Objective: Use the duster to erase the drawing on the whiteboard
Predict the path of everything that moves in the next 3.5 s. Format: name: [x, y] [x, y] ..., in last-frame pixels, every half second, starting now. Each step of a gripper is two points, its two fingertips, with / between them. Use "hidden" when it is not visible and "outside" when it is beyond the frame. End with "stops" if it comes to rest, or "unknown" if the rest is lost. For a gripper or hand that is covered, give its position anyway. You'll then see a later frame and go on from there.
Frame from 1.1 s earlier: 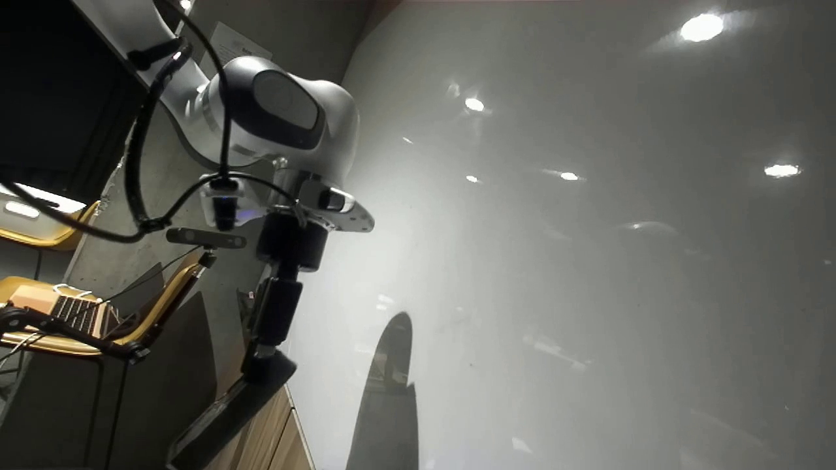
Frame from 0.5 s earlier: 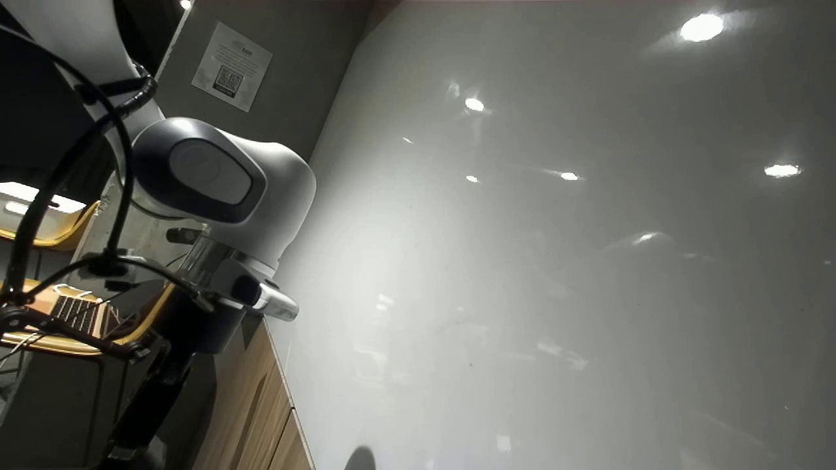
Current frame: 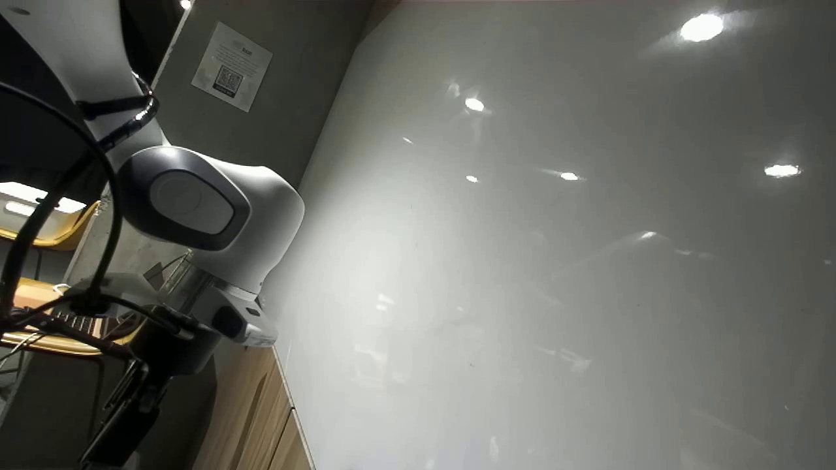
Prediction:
gripper: outside/[85, 466] outside outside outside outside outside outside outside

